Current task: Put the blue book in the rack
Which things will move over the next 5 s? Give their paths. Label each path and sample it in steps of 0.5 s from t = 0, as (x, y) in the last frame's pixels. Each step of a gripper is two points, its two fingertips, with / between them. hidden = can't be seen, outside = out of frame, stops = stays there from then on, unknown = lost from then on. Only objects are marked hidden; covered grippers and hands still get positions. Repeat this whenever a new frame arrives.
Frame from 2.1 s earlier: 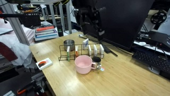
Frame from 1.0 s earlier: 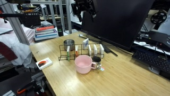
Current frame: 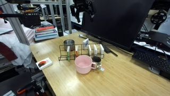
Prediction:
blue and white book: (86, 44) (86, 44) (86, 44) (86, 44) (86, 44) (86, 44) (86, 44) (86, 44) (88, 44) (89, 36) (88, 31)
gripper: (92, 21)/(80, 22) (93, 19)/(83, 21) (95, 24)/(85, 25) (94, 23)/(84, 25) (90, 29)/(81, 29) (90, 36)/(82, 35) (89, 41)/(81, 40) (89, 43)/(84, 42) (89, 43)/(88, 43) (91, 34)/(90, 34) (89, 27)/(87, 27)

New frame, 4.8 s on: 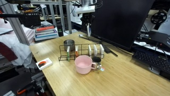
blue and white book: (89, 30) (88, 32) (87, 37) (87, 39) (85, 41) (84, 43) (84, 44) (85, 45) (84, 48) (84, 50) (84, 51)
gripper: (90, 27)/(89, 28) (89, 29)/(87, 30) (88, 35)/(86, 35) (88, 37)/(86, 37) (85, 40)/(84, 40) (84, 42)/(82, 42) (86, 42)/(84, 42) (86, 43)/(84, 43) (85, 47)/(84, 47) (85, 48)/(83, 48) (86, 48)/(82, 48)

